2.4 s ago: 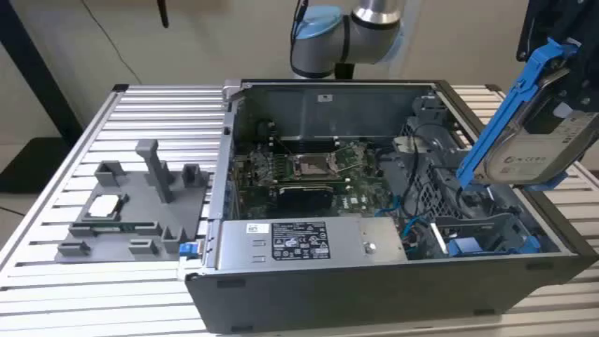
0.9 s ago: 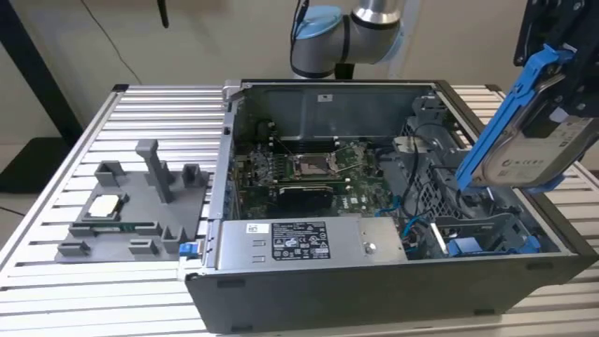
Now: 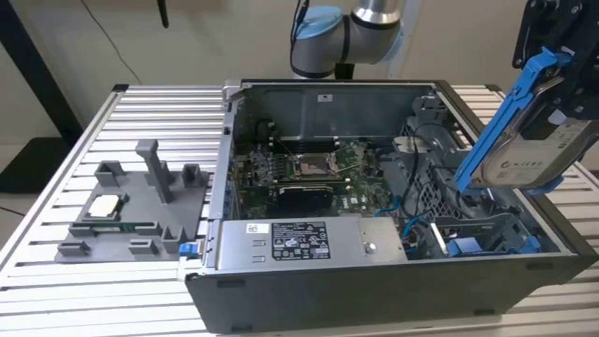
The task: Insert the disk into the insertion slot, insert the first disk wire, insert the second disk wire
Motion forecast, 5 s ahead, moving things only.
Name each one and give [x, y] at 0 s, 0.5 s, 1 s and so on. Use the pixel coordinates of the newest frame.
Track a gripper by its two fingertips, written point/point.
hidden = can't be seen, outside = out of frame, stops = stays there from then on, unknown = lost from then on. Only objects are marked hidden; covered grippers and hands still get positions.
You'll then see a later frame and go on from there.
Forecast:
hard disk in blue caddy: [545, 126] [544, 127] [543, 128] [543, 129] [542, 130] [541, 131] [541, 131] [541, 132] [539, 135] [537, 138] [535, 141]
gripper: [517, 121]/[532, 136] [517, 122]/[531, 136] [516, 123]/[531, 137] [515, 124]/[530, 138] [515, 124]/[530, 139] [514, 125]/[529, 140] [514, 126]/[528, 141] [513, 126]/[528, 141] [512, 128]/[526, 143] [509, 134]/[523, 148] [506, 138]/[520, 153]

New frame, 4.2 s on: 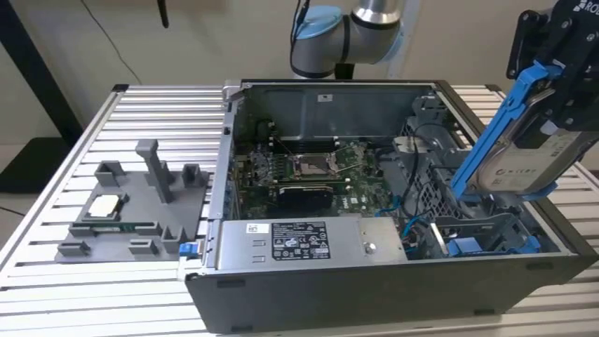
hard disk in blue caddy: [538, 136] [536, 139] [535, 142] [533, 144] [533, 145] [532, 146] [530, 149] [527, 155] [524, 160] [521, 165] [518, 171]
gripper: [511, 130]/[525, 145] [507, 136]/[521, 150] [506, 138]/[519, 153] [506, 138]/[519, 153] [505, 139]/[518, 154] [504, 141]/[518, 155] [503, 142]/[516, 157] [500, 147]/[513, 162] [496, 153]/[508, 168] [496, 159]/[508, 174] [493, 166]/[505, 181]

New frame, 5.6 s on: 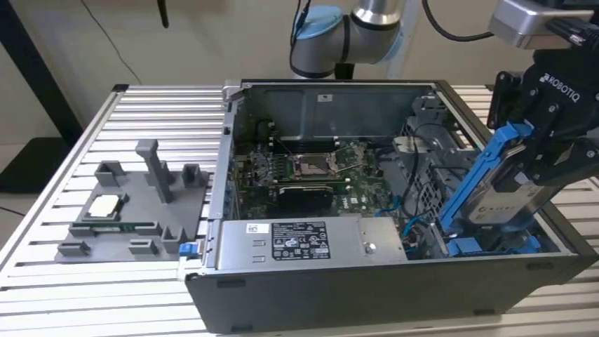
hard disk in blue caddy: [516, 178] [513, 181] [511, 185] [509, 190] [507, 194] [505, 199] [501, 206] [497, 212] [494, 219] [485, 233] [475, 247]
gripper: [493, 173]/[504, 188] [490, 175]/[502, 191] [488, 179]/[499, 194] [484, 184]/[495, 199] [481, 189]/[491, 204] [479, 192]/[489, 207] [479, 192]/[489, 207] [478, 193]/[489, 208] [477, 193]/[488, 209] [476, 191]/[490, 211] [479, 188]/[493, 208]

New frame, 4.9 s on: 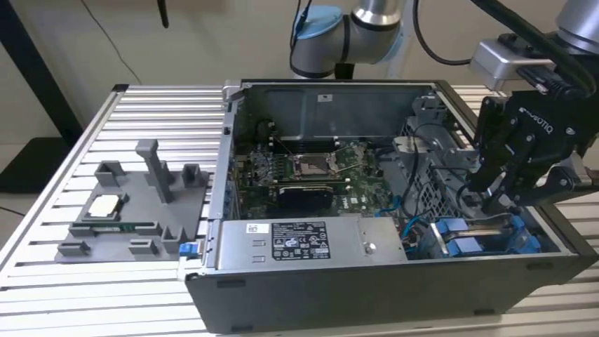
gripper: [478, 188]/[492, 209] [479, 185]/[493, 205] [475, 180]/[488, 199] [469, 171]/[482, 189] [464, 165]/[477, 182] [461, 159]/[473, 176] [460, 157]/[472, 173] [463, 158]/[475, 174] [465, 160]/[478, 176] [465, 163]/[477, 179] [467, 166]/[473, 174]

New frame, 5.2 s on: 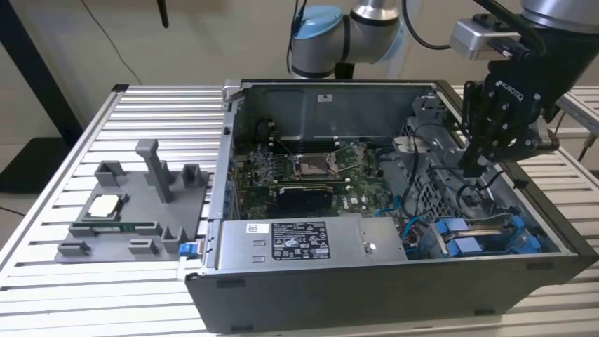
gripper: [468, 167]/[471, 172] [467, 167]/[471, 172] [468, 168]/[472, 173] [469, 169]/[473, 174] [472, 170]/[476, 175] [473, 172]/[477, 177] [473, 172]/[477, 177] [472, 173]/[476, 178] [472, 174]/[476, 179] [472, 177]/[476, 182] [473, 181]/[477, 186]

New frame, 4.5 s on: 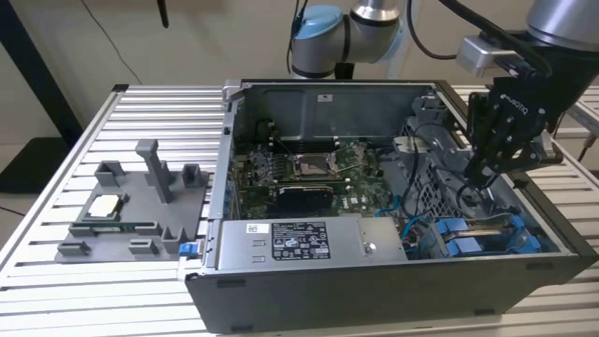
gripper: [472, 177]/[476, 182] [473, 181]/[477, 186] [476, 185]/[480, 190] [479, 190]/[483, 195] [481, 193]/[486, 199] [482, 197]/[486, 202] stops

